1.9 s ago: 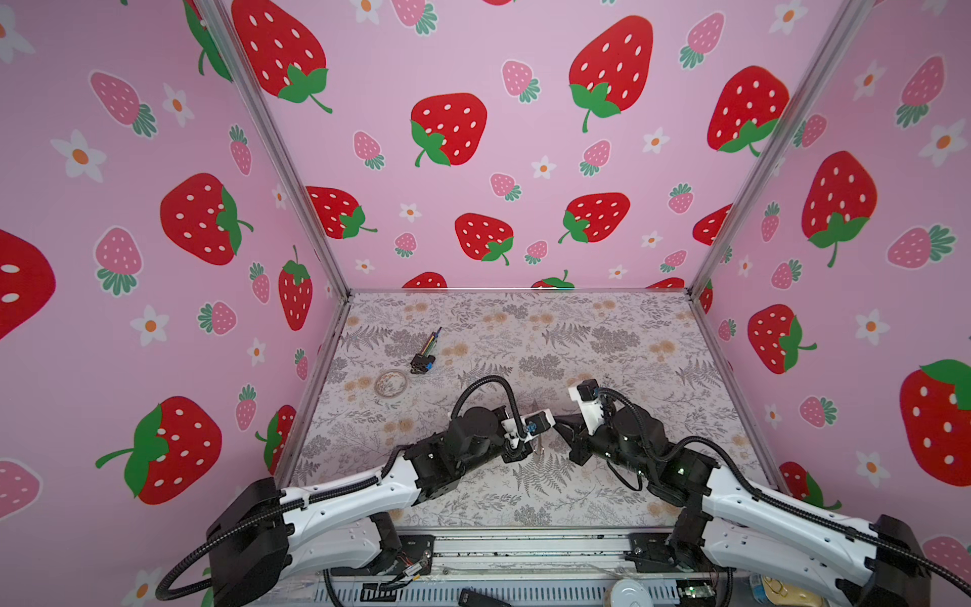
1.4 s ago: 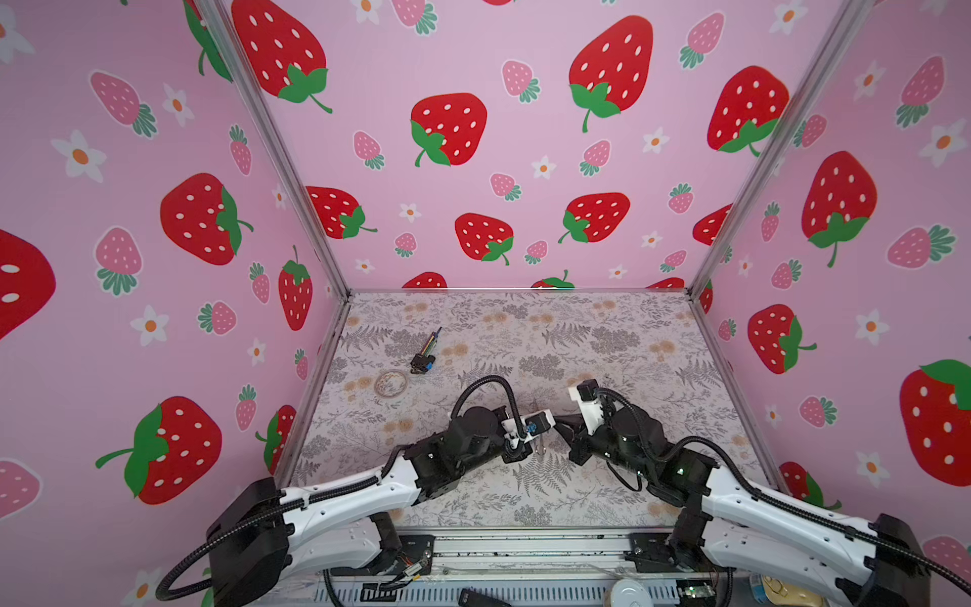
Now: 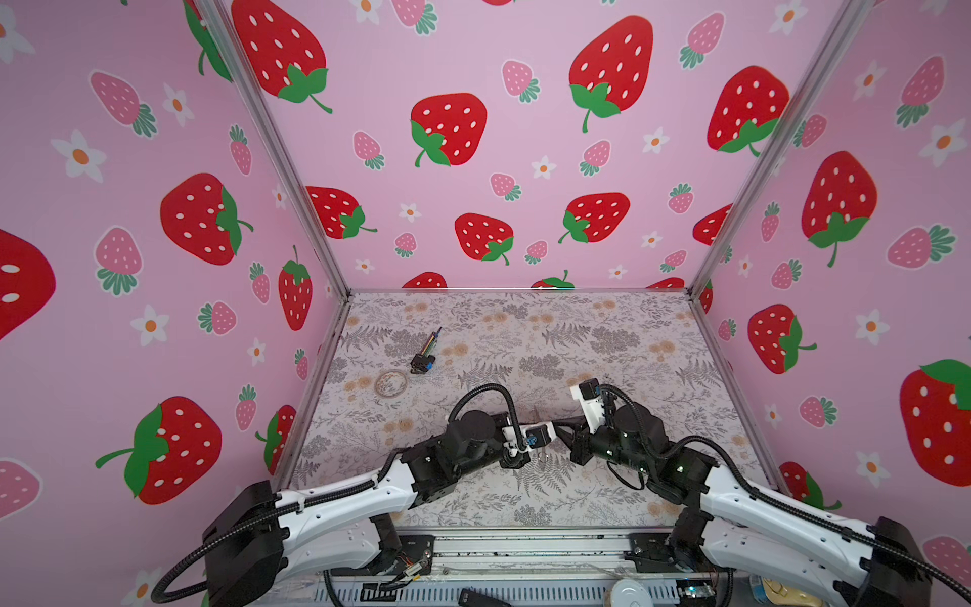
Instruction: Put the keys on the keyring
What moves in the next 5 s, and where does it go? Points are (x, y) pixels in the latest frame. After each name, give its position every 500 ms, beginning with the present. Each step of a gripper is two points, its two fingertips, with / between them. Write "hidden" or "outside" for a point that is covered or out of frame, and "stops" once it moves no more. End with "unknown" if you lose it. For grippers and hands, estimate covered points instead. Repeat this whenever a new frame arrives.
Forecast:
key with blue tag: (551, 428) (552, 429) (552, 431) (555, 435) stops
metal keyring plate: (534, 428) (535, 430) (536, 430) (540, 437) (545, 445) (548, 451) (549, 452) (549, 452) (548, 452) (546, 450) (540, 440)
robot's right gripper: (551, 423)/(551, 423) (551, 423)/(551, 423) (555, 427)/(555, 427) (557, 426)/(562, 422) (559, 438)/(562, 433) (562, 446)/(563, 442) (562, 446)/(564, 440) (561, 443)/(563, 437) (561, 440)/(561, 439) (558, 441)/(558, 441) (564, 432)/(564, 432)

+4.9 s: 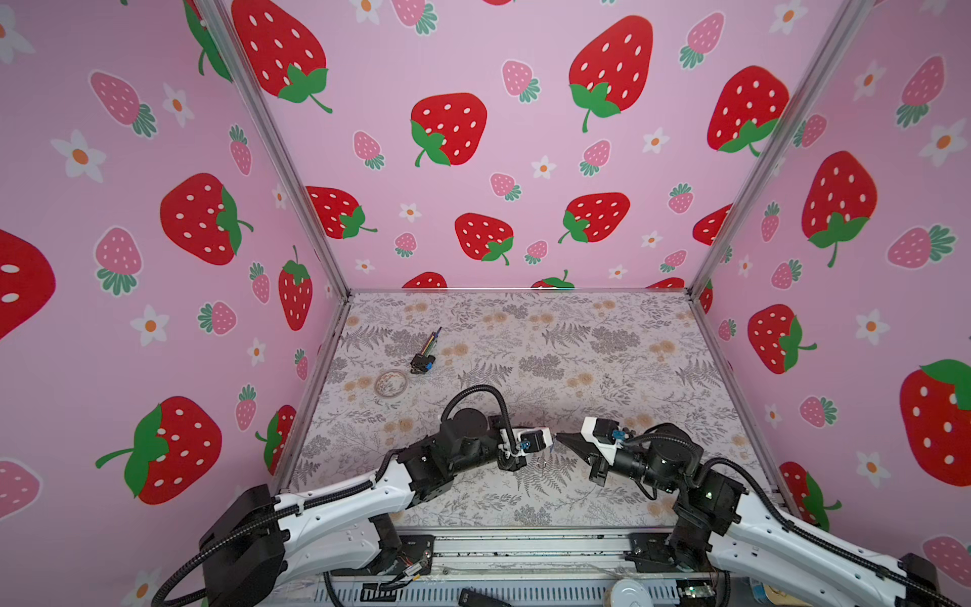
key with blue tag: (554, 442) (575, 440) (572, 461) hidden (560, 432) hidden (570, 435) (574, 429) (568, 417) (571, 421) (578, 432)
metal keyring plate: (543, 446) (526, 414) (529, 420) (537, 428) (526, 419) stops
robot's left gripper: (544, 429)/(544, 429) (530, 408)/(530, 409) stops
robot's right gripper: (557, 437)/(557, 437) (580, 434)/(580, 434) (579, 454)/(579, 454) (580, 468)/(580, 468) (572, 423)/(572, 423) (573, 421)/(573, 421) (581, 441)/(581, 441) (574, 393)/(574, 393) (573, 398)/(573, 398) (579, 418)/(579, 418) (587, 426)/(596, 423)

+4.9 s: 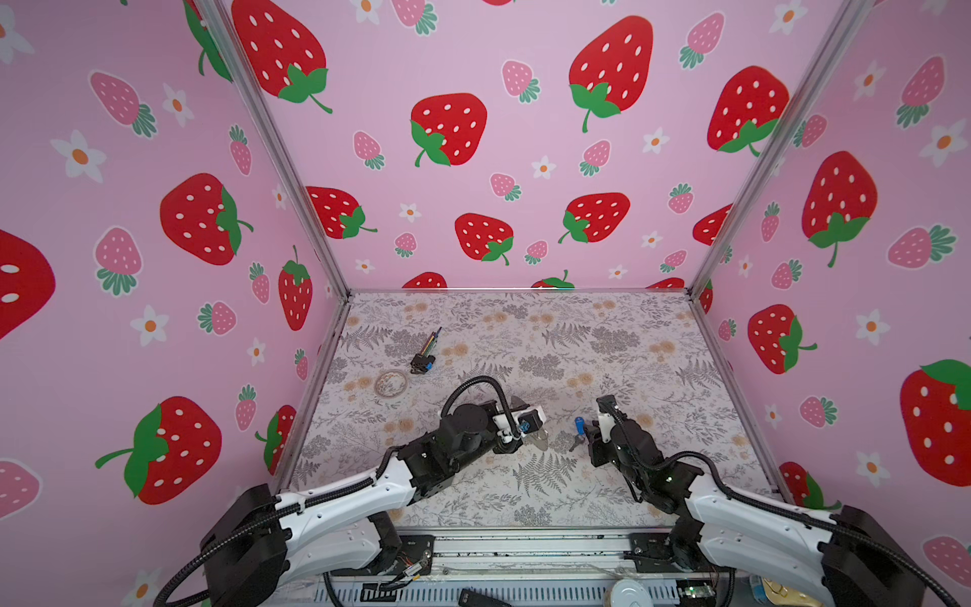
key with blue tag: (578, 432) (578, 432) (578, 432) (578, 432) (578, 432) (578, 432) (578, 432) (581, 430) (581, 426) (574, 429) (555, 435)
robot's left gripper: (528, 406)/(528, 407) (528, 406)/(528, 407) (528, 406)/(528, 407) (528, 407)/(528, 408) (528, 408)/(528, 409) (528, 408)/(528, 409) (528, 408)/(528, 409) (528, 408)/(528, 409) (529, 408)/(529, 408) (540, 414)/(541, 415) (543, 418)/(544, 419)
robot's right gripper: (585, 426)/(593, 424) (579, 426)/(590, 424) (588, 438)/(597, 438) (584, 437)/(591, 437) (584, 439)/(588, 439) (585, 438)/(585, 438) (583, 438)/(587, 438) (584, 437)/(584, 437) (582, 412)/(582, 412) (577, 426)/(577, 426) (558, 430)/(558, 430)

